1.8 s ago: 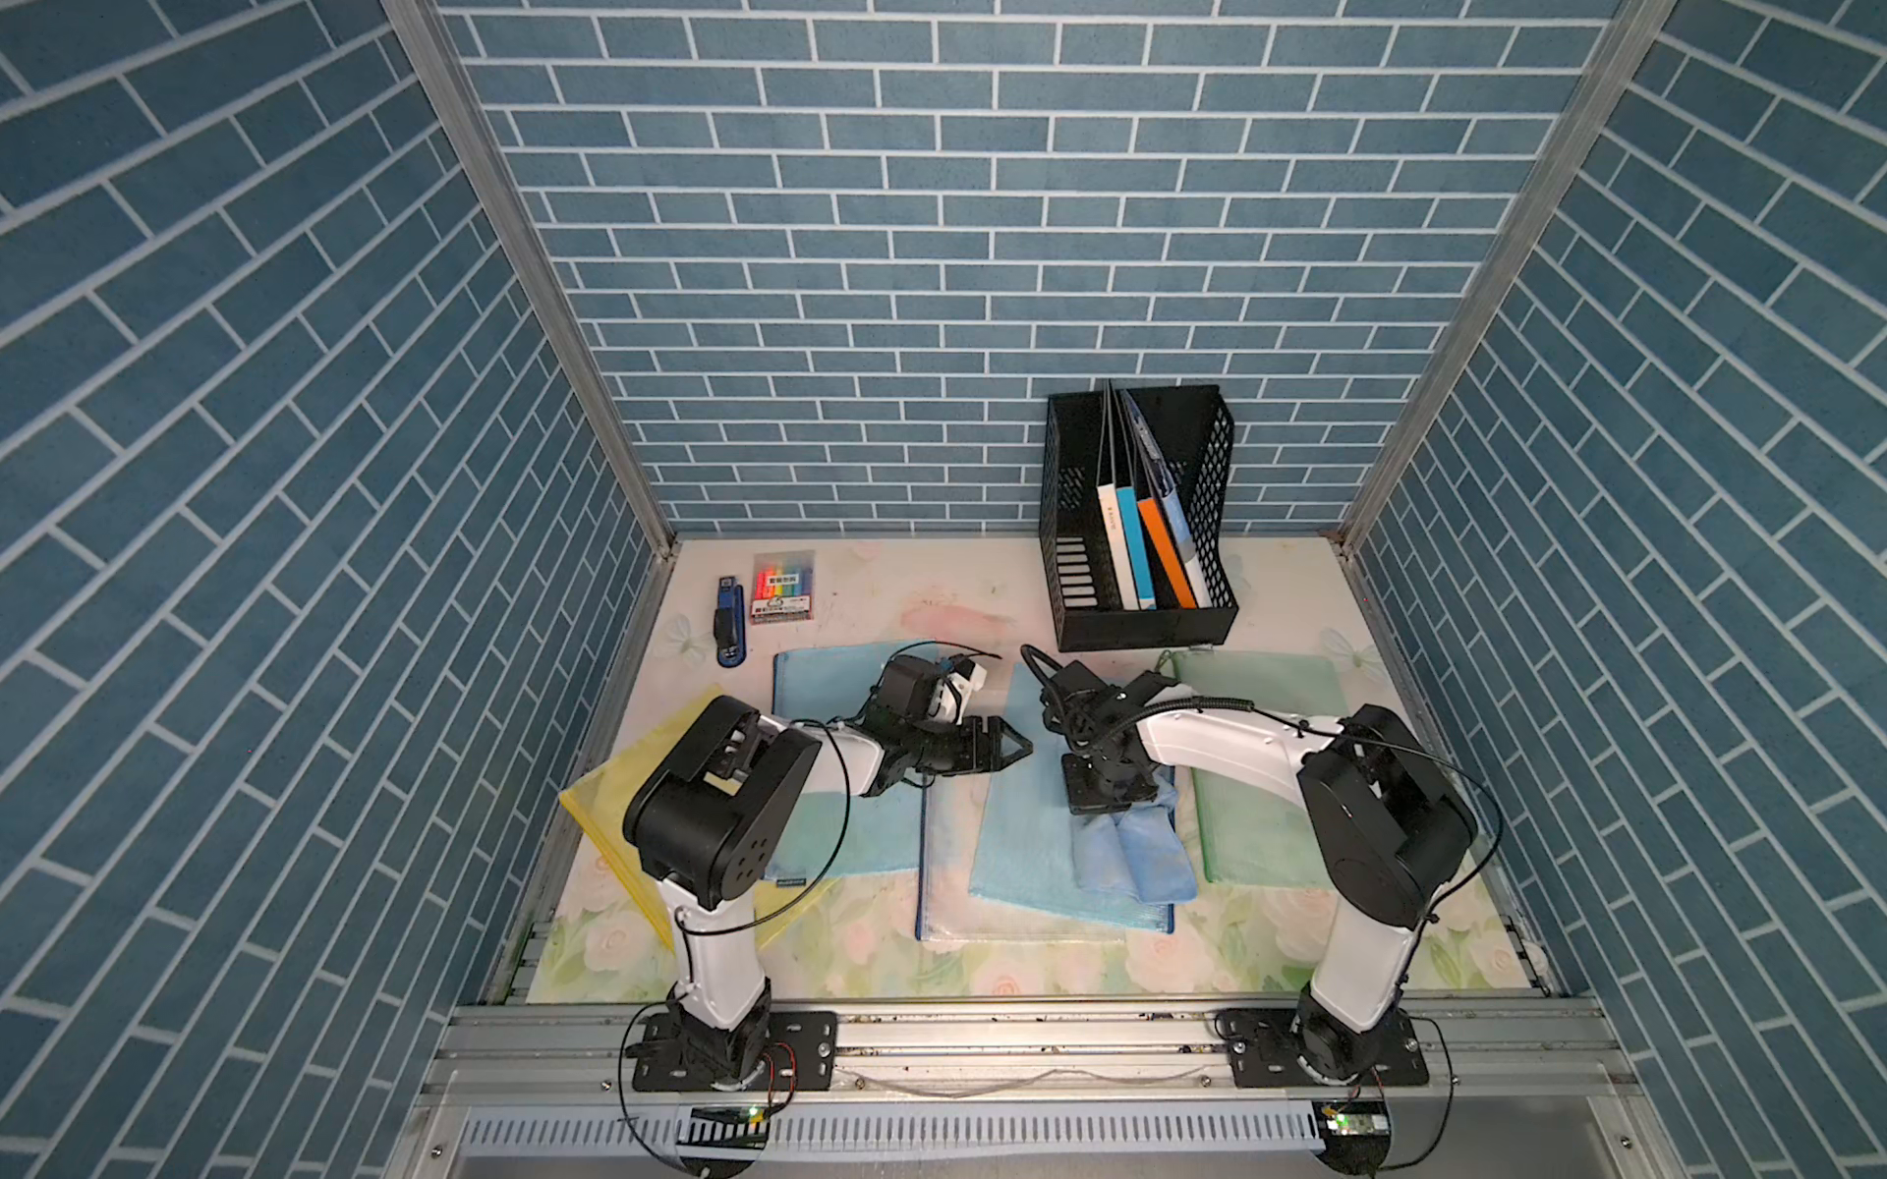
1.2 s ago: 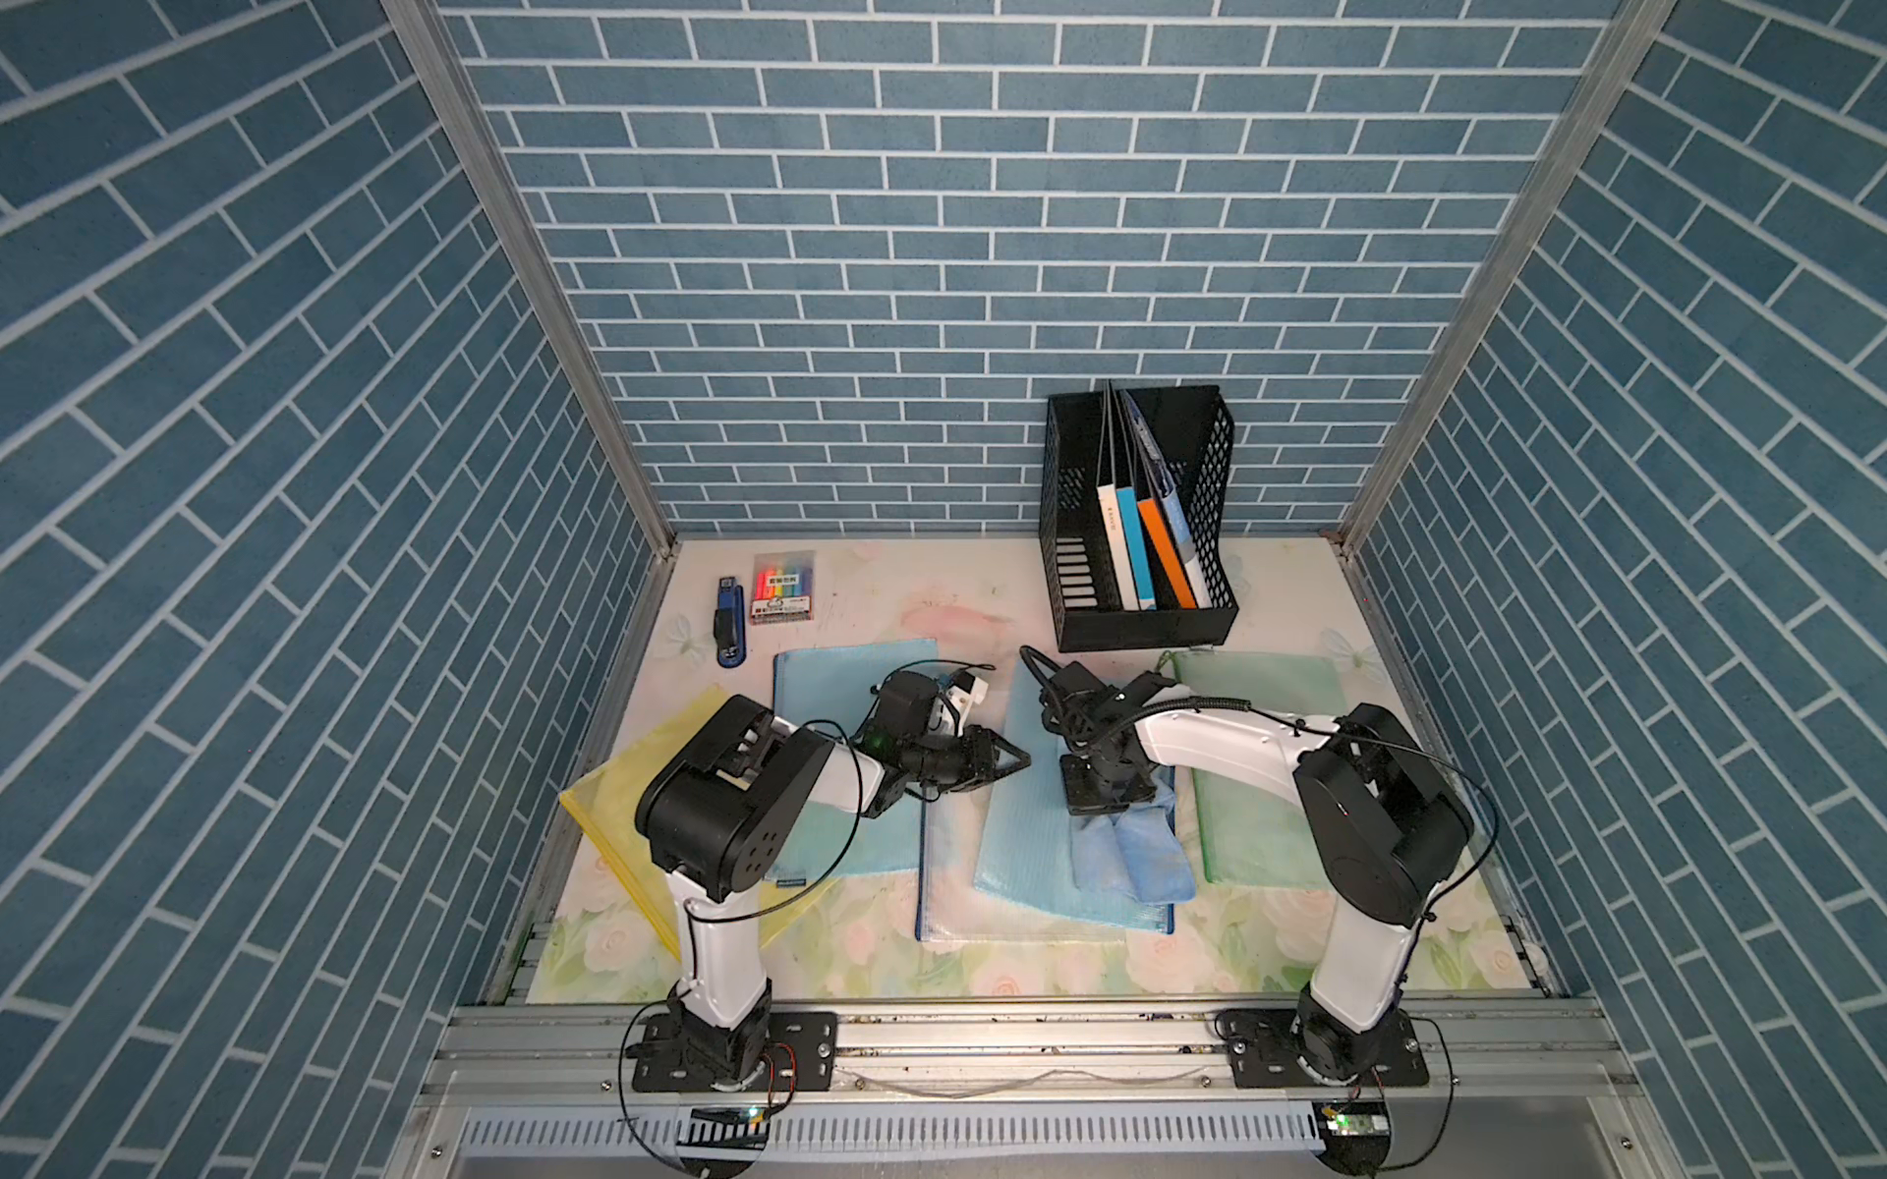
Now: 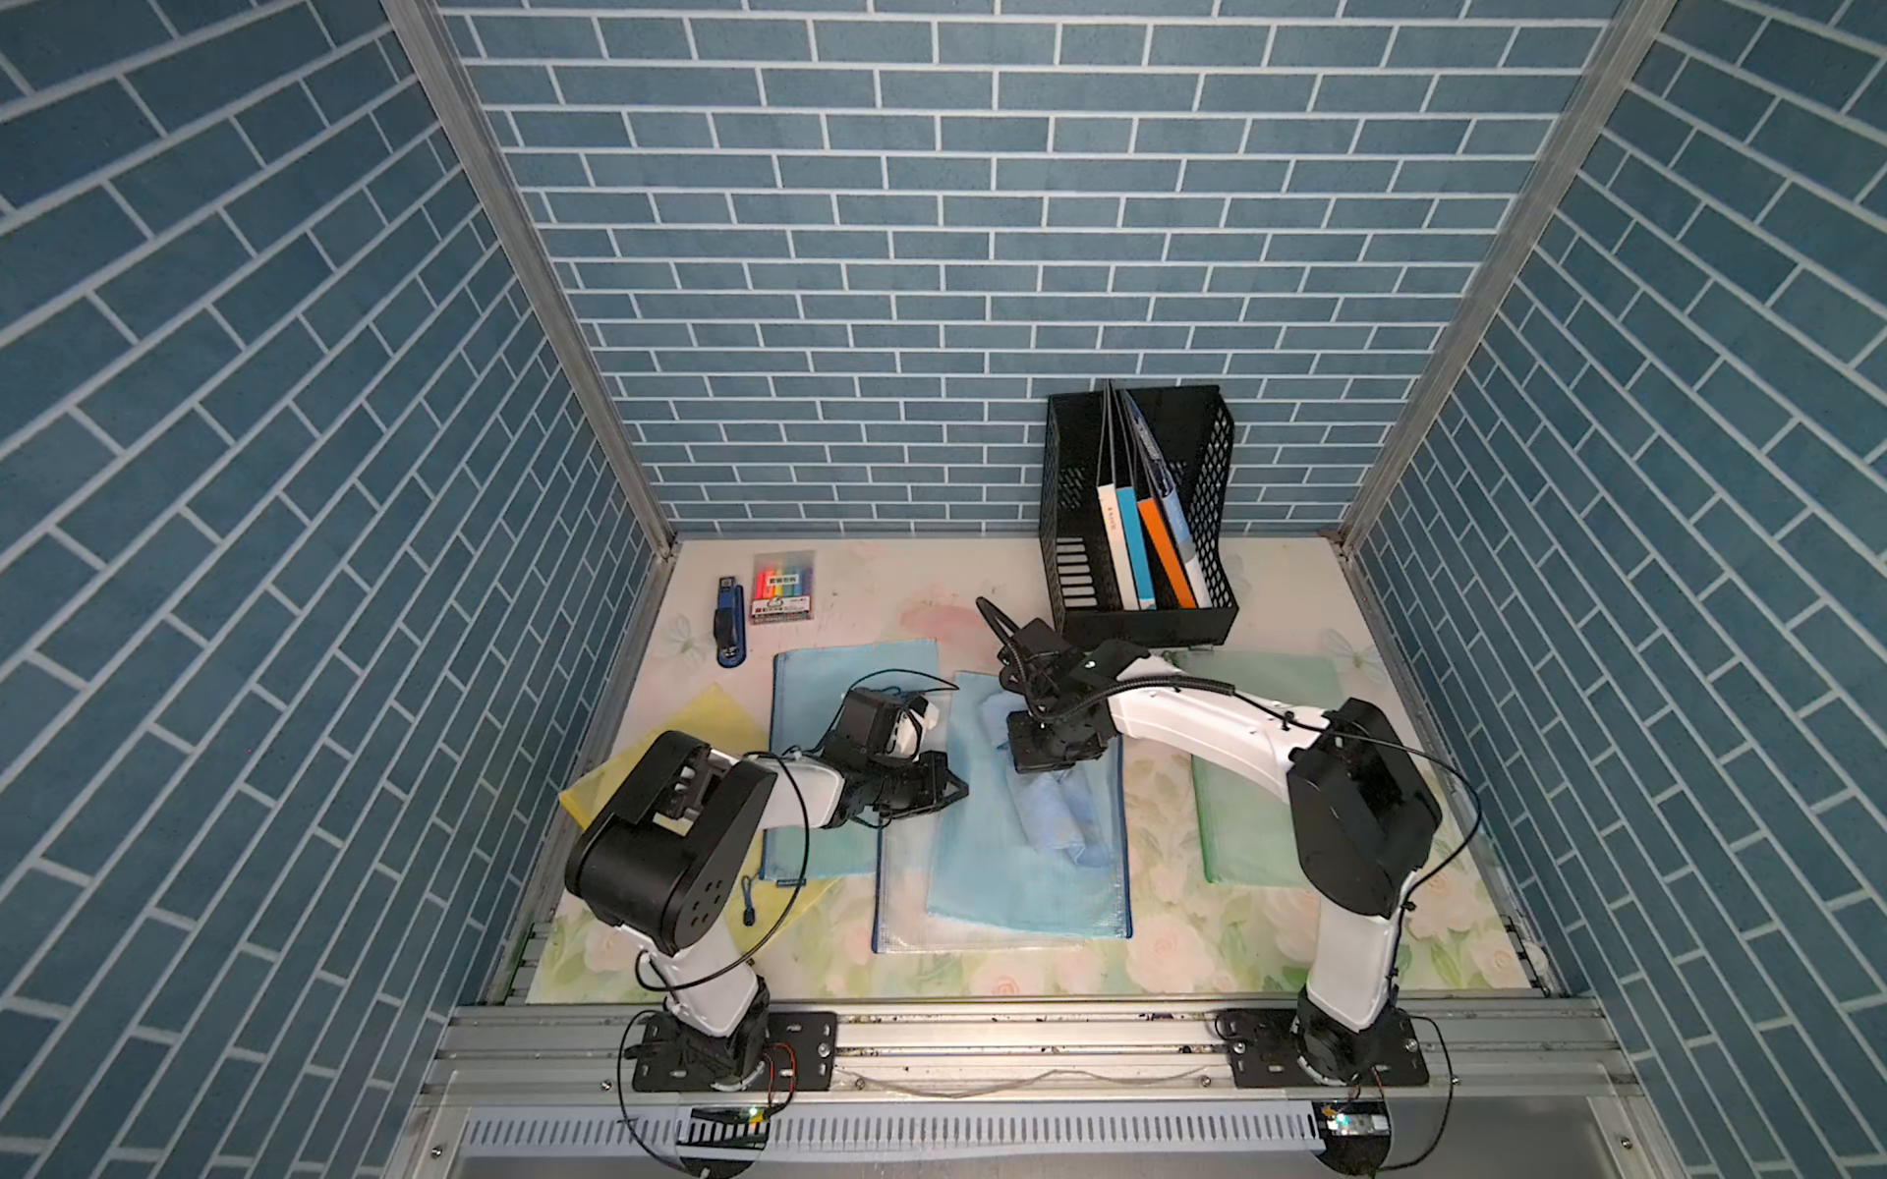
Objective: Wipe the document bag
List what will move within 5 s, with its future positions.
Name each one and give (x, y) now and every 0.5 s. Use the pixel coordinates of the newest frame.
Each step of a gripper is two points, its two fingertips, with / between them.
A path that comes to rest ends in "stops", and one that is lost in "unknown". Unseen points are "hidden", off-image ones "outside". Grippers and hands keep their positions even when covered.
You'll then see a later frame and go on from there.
light blue cloth: (1053, 781) (1079, 778) (1032, 784) (1095, 768) (1034, 763) (1077, 766) (1036, 782) (1039, 792) (1034, 795) (1083, 808) (1057, 815)
robot's right gripper: (1029, 762)/(1030, 761) (1066, 760)/(1068, 760) (1000, 764)/(1002, 764) (1112, 744)/(1113, 744) (964, 753)/(965, 753) (1090, 743)/(1091, 743) (966, 778)/(967, 777) (1106, 778)/(1108, 778) (978, 789)/(979, 789) (1096, 788)/(1097, 788) (995, 797)/(996, 797)

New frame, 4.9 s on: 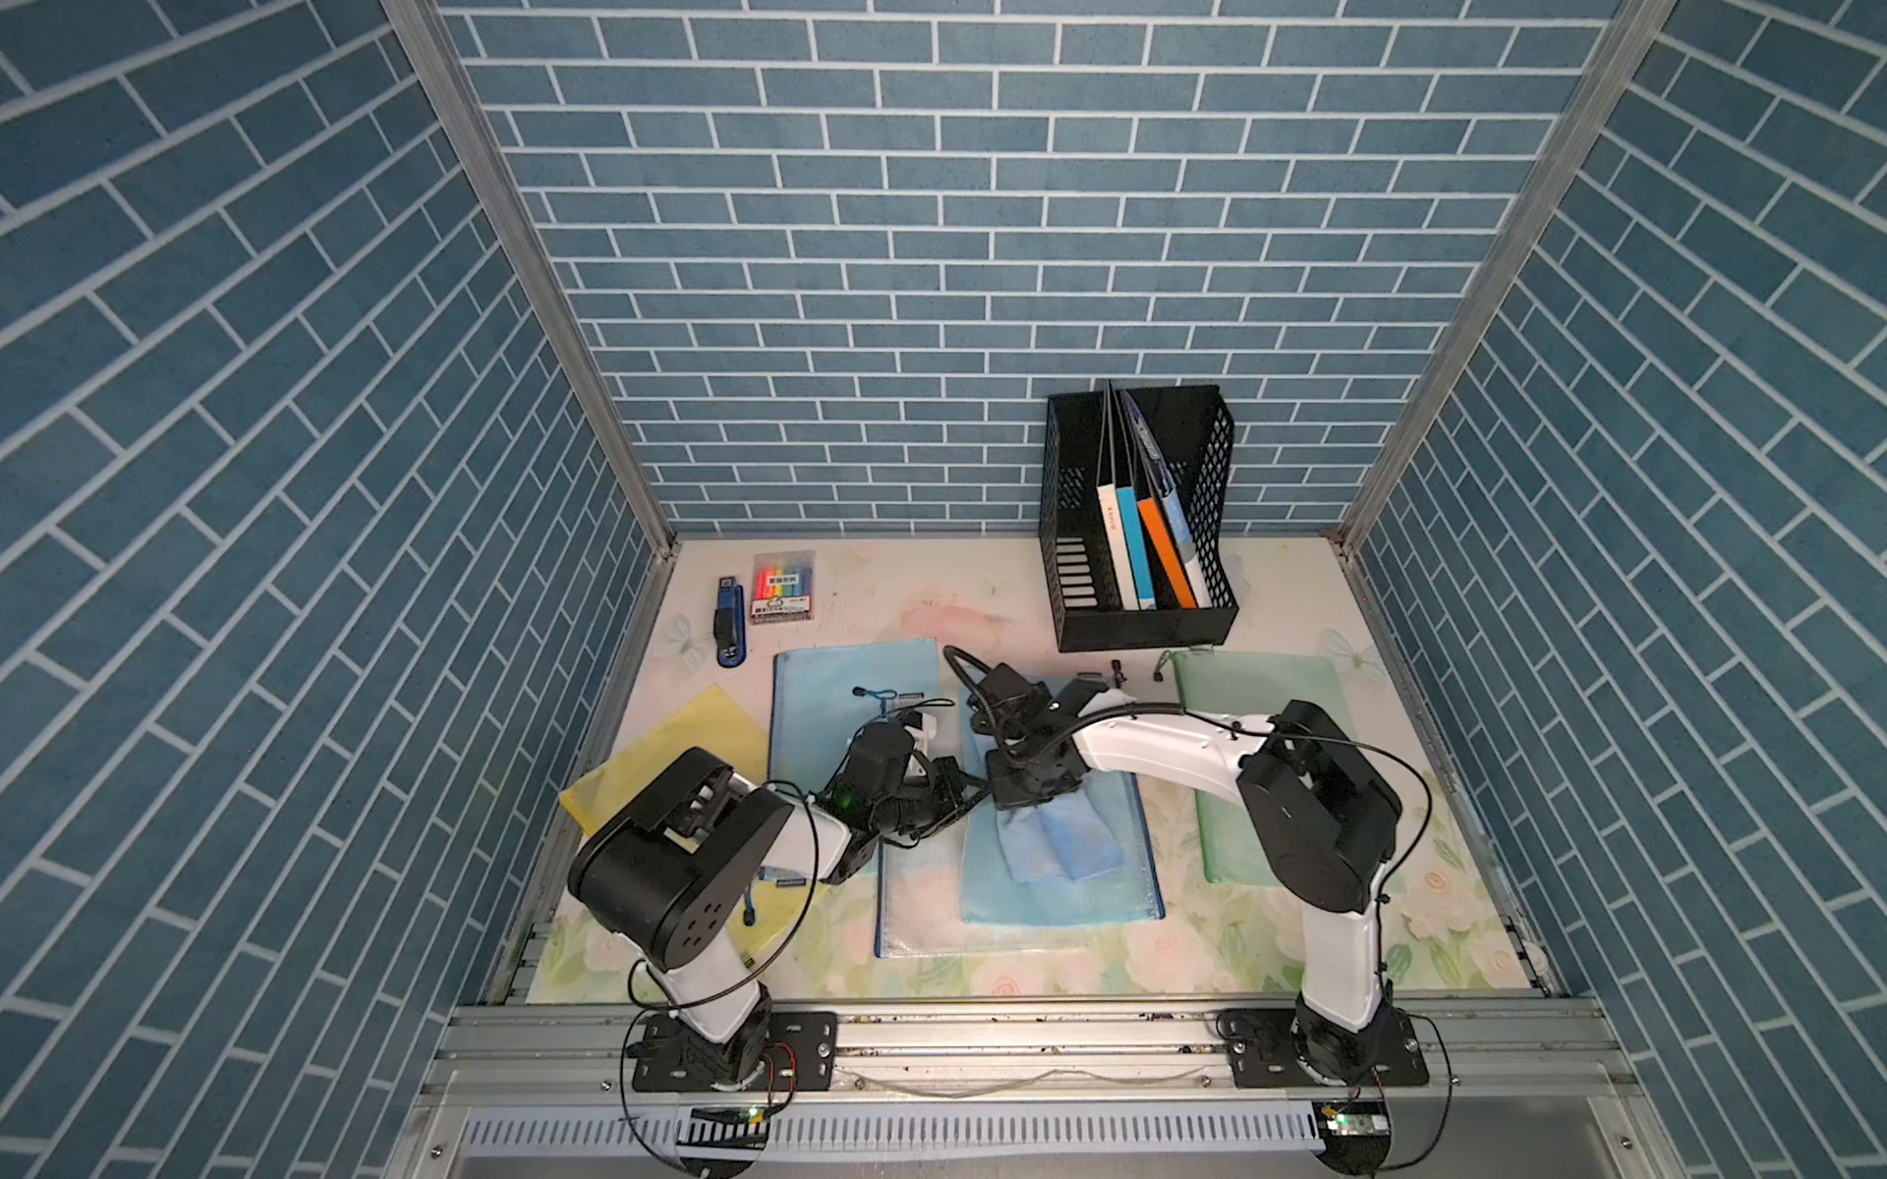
light blue cloth: (1050, 814) (1106, 826) (1081, 840) (1104, 845) (1093, 848) (1075, 851) (1076, 852) (1064, 850) (1031, 864) stops
robot's right gripper: (1012, 794)/(1013, 794) (1066, 807)/(1067, 807) (1068, 816)/(1069, 815) (1037, 824)/(1039, 824) (1102, 825)/(1104, 825) (1052, 826)/(1053, 826) (1051, 827)/(1052, 826) (1049, 827)/(1050, 826) (990, 844)/(991, 843) (1028, 836)/(1030, 836) (945, 824)/(947, 823)

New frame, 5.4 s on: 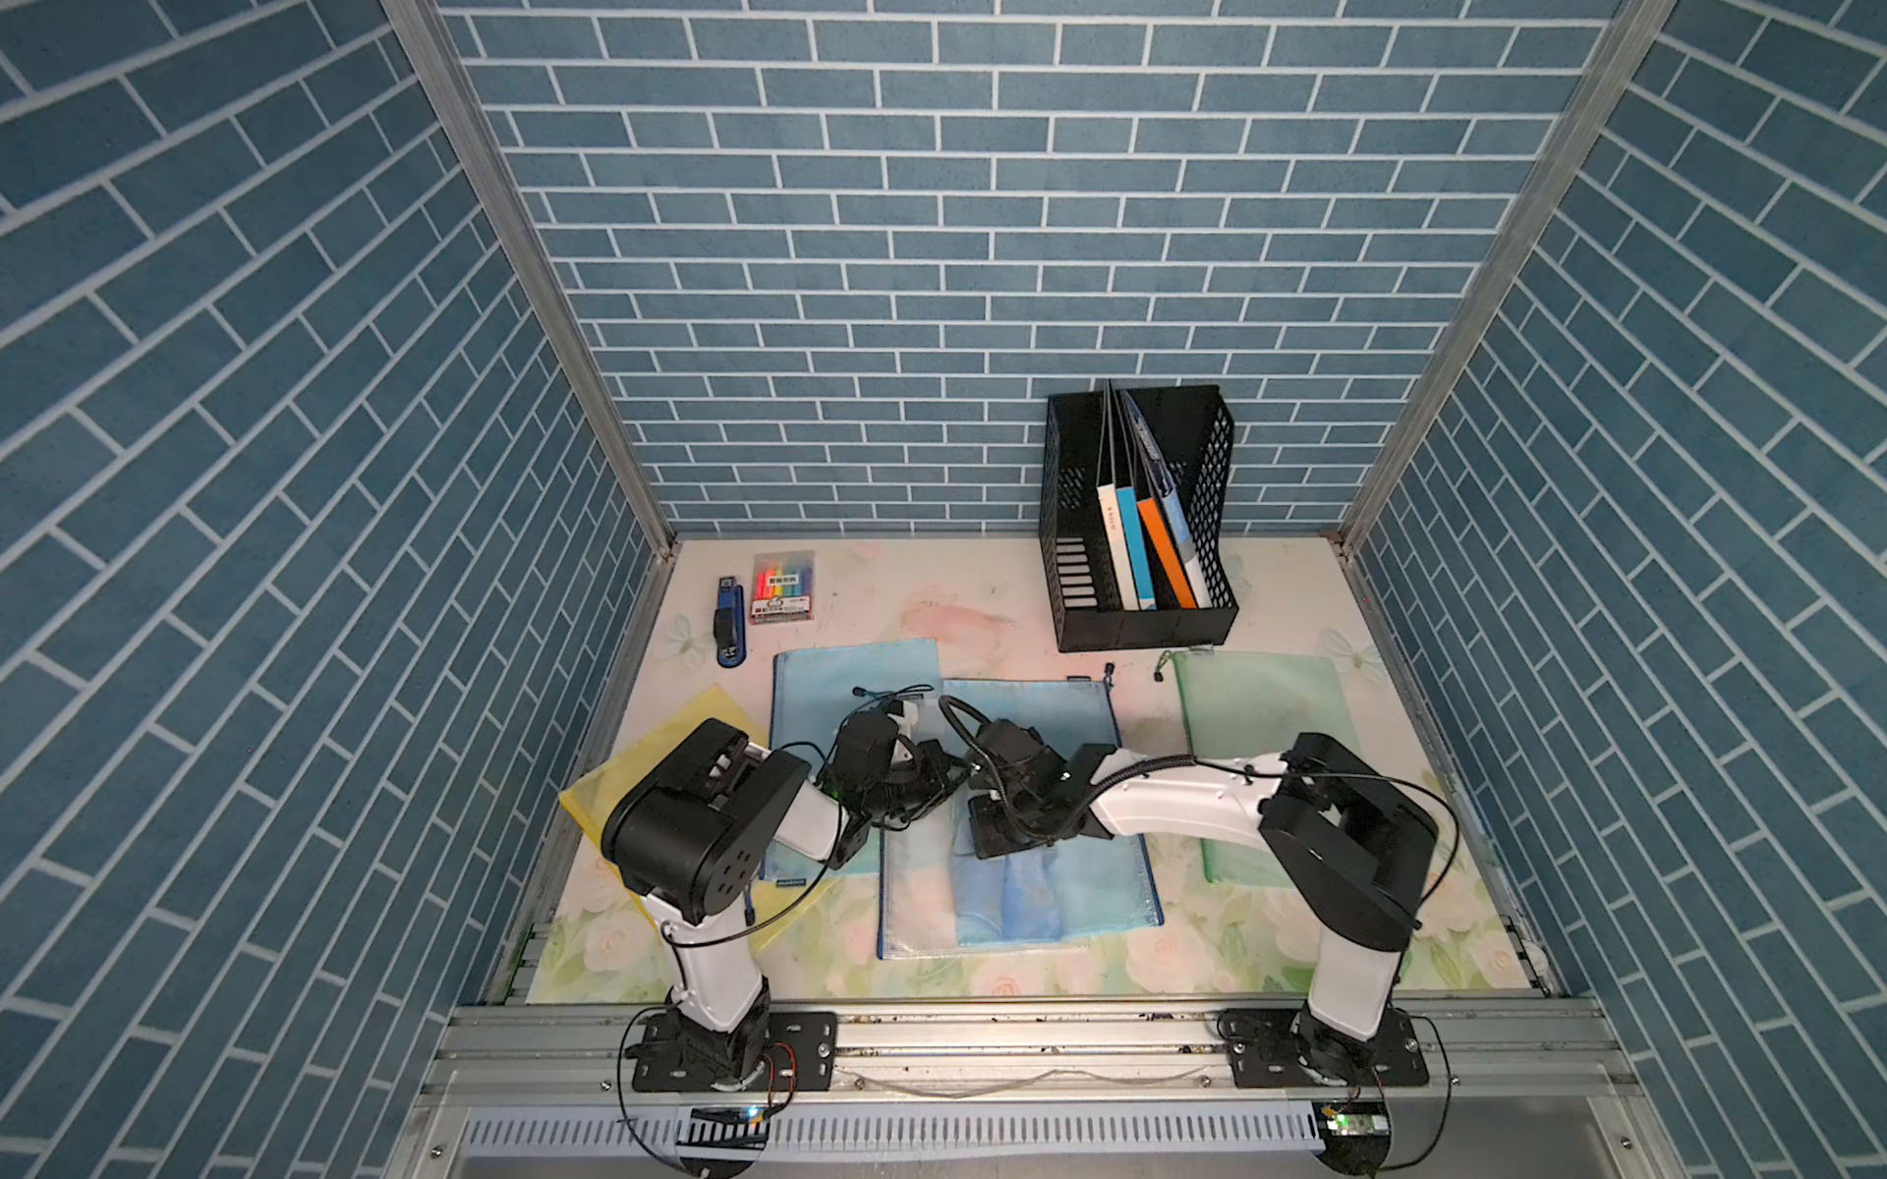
light blue cloth: (1011, 867) (1141, 884) (1094, 894) (1076, 905) (1127, 918) (1028, 927) (1094, 937) (1125, 872) (1103, 772) (1109, 817) (1114, 870)
robot's right gripper: (983, 834)/(984, 834) (1123, 844)/(1125, 844) (973, 862)/(974, 861) (1064, 869)/(1066, 868) (1114, 891)/(1115, 891) (971, 899)/(972, 899) (1072, 907)/(1074, 907) (1128, 865)/(1129, 865) (1085, 744)/(1087, 744) (1093, 785)/(1094, 785) (1096, 887)/(1097, 886)

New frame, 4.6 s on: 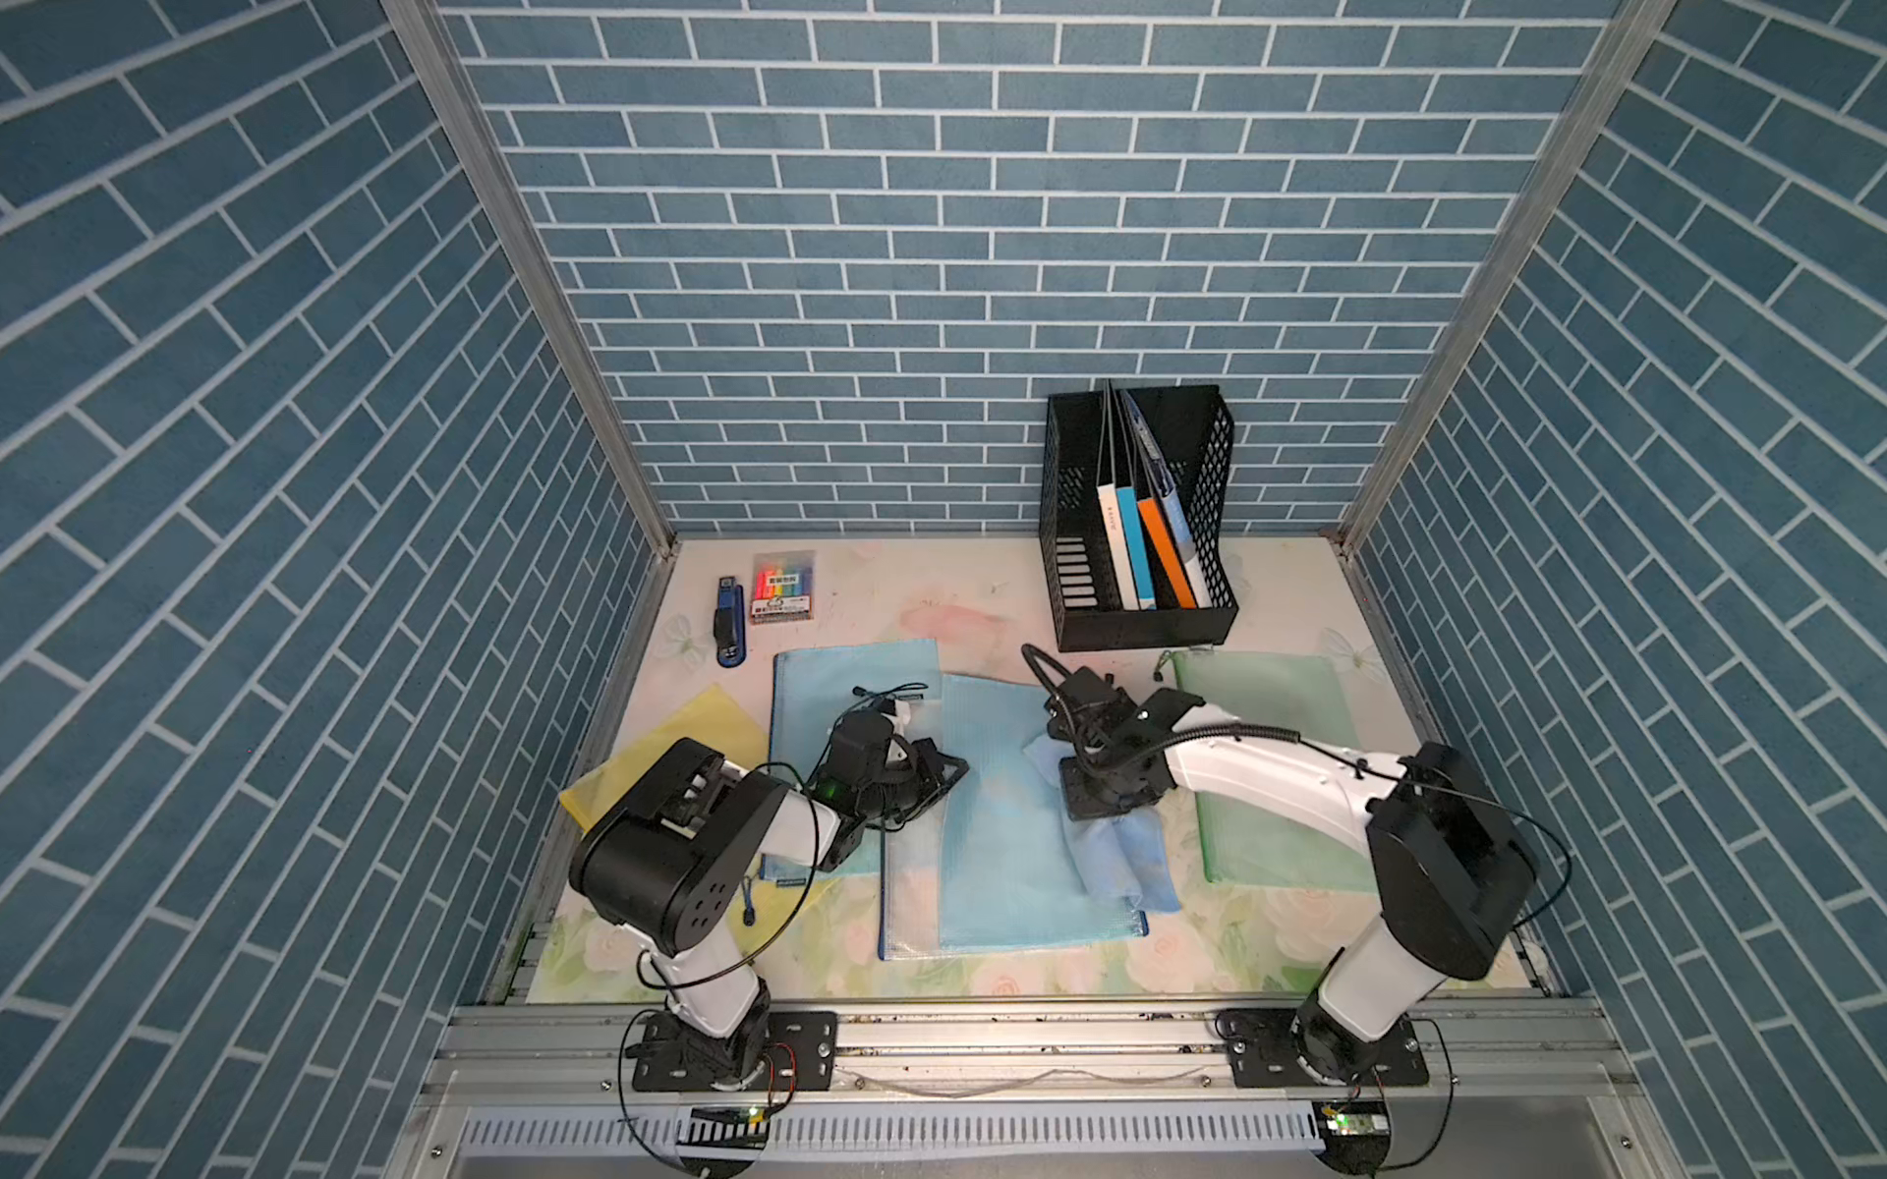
light blue cloth: (1112, 831) (1114, 880) (1072, 777) (1075, 815) (1077, 870) (1055, 801) (1051, 805) (1050, 867) (1030, 828) (1021, 756) (1046, 837)
robot's right gripper: (1085, 804)/(1087, 804) (1098, 876)/(1099, 875) (1054, 736)/(1056, 736) (1068, 779)/(1069, 778) (1052, 879)/(1054, 879) (1034, 769)/(1036, 769) (1029, 740)/(1031, 739) (1021, 883)/(1022, 883) (1014, 784)/(1015, 784) (990, 731)/(991, 731) (1003, 835)/(1004, 835)

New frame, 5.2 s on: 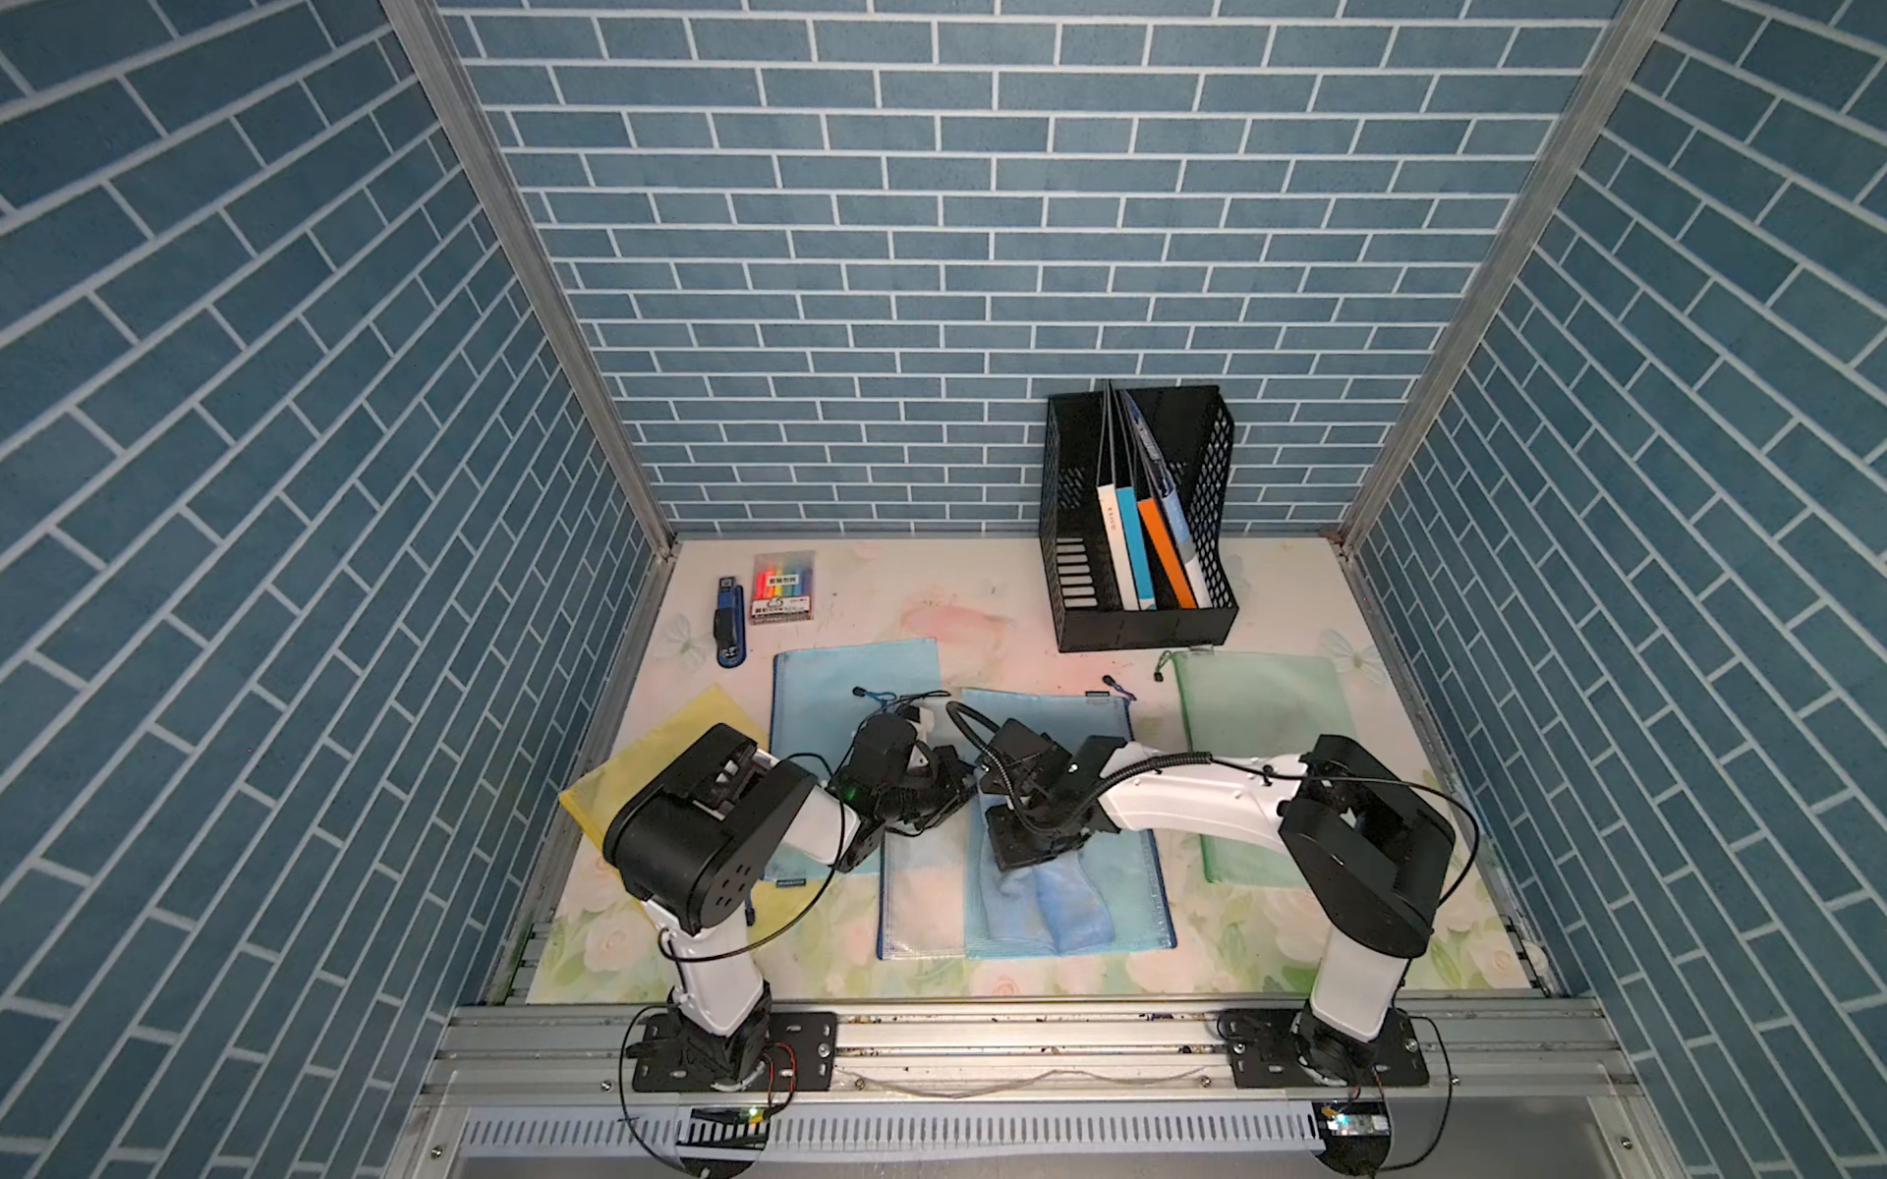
light blue cloth: (1044, 872) (1020, 766) (1026, 784) (1050, 852) (1033, 905) (1042, 861) (1037, 913) (1104, 866) (1113, 823) (1055, 836) (1094, 827)
robot's right gripper: (1006, 852)/(1008, 852) (992, 747)/(993, 747) (1000, 773)/(1002, 772) (1007, 837)/(1008, 837) (992, 887)/(994, 887) (1014, 826)/(1016, 826) (978, 922)/(979, 922) (1100, 845)/(1102, 845) (1094, 801)/(1096, 801) (1024, 812)/(1025, 811) (1109, 800)/(1110, 800)

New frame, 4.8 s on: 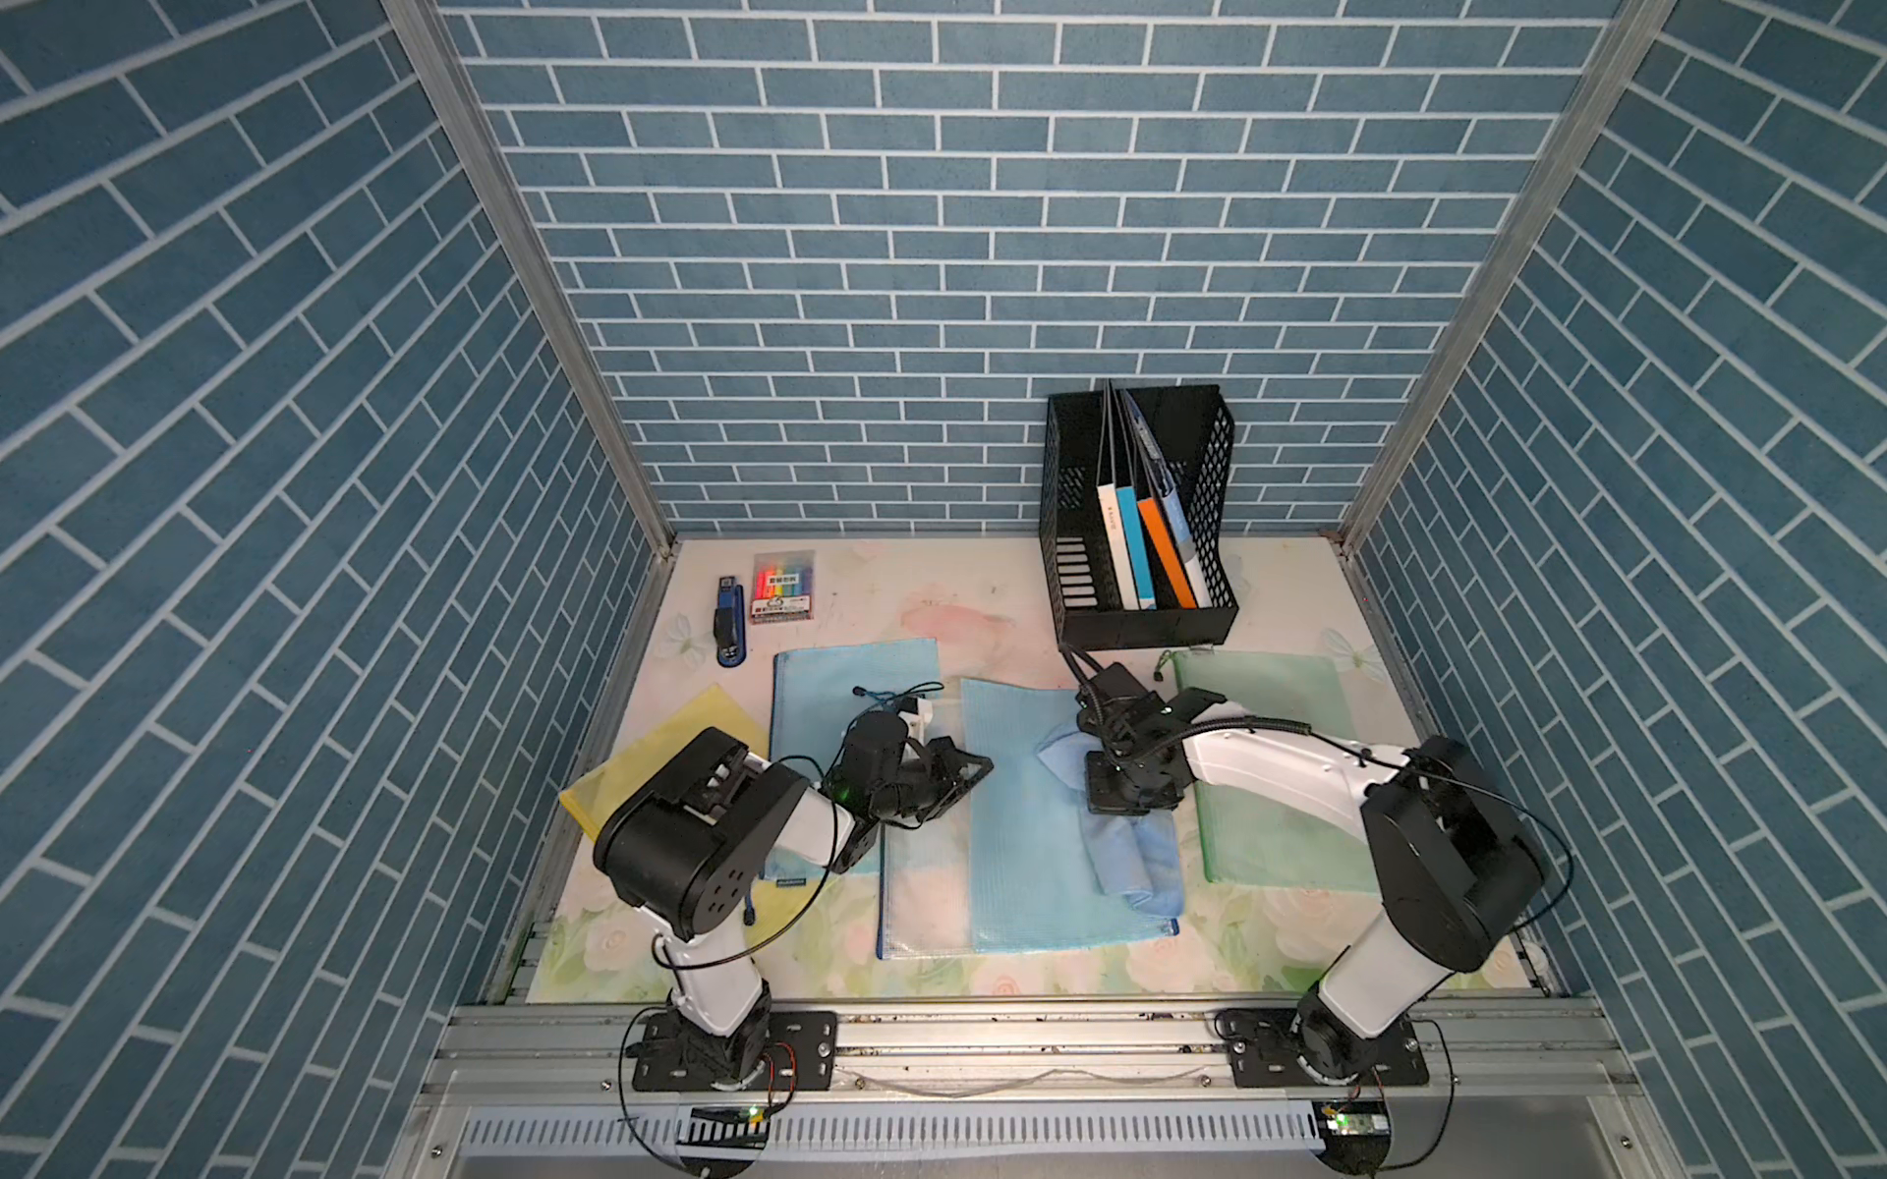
blue mesh document bag: (1064, 811) (1062, 811) (1078, 797) (1100, 779) (1147, 740) (1232, 734) (1291, 710) (1331, 684) (1353, 691) (1313, 800) (1306, 796)
light blue cloth: (1123, 828) (1060, 826) (1113, 783) (1207, 725) (1277, 702) (1321, 704) (1336, 702) (1341, 708) (1342, 717) (1327, 736) (1312, 740)
robot's left gripper: (989, 766)/(990, 765) (991, 765)/(992, 764) (1000, 752)/(1000, 751) (1064, 710)/(1065, 709) (1147, 681)/(1147, 681) (1256, 681)/(1256, 680) (1310, 665)/(1310, 664) (1328, 664)/(1328, 663) (1364, 662)/(1363, 661) (1264, 733)/(1265, 732) (1249, 741)/(1249, 740)
robot's right gripper: (1105, 805)/(1107, 805) (1033, 796)/(1035, 796) (1122, 728)/(1123, 728) (1215, 711)/(1217, 711) (1281, 687)/(1283, 687) (1327, 687)/(1329, 688) (1342, 684)/(1344, 685) (1340, 692)/(1342, 693) (1343, 694)/(1345, 694) (1334, 717)/(1337, 717) (1320, 721)/(1322, 722)

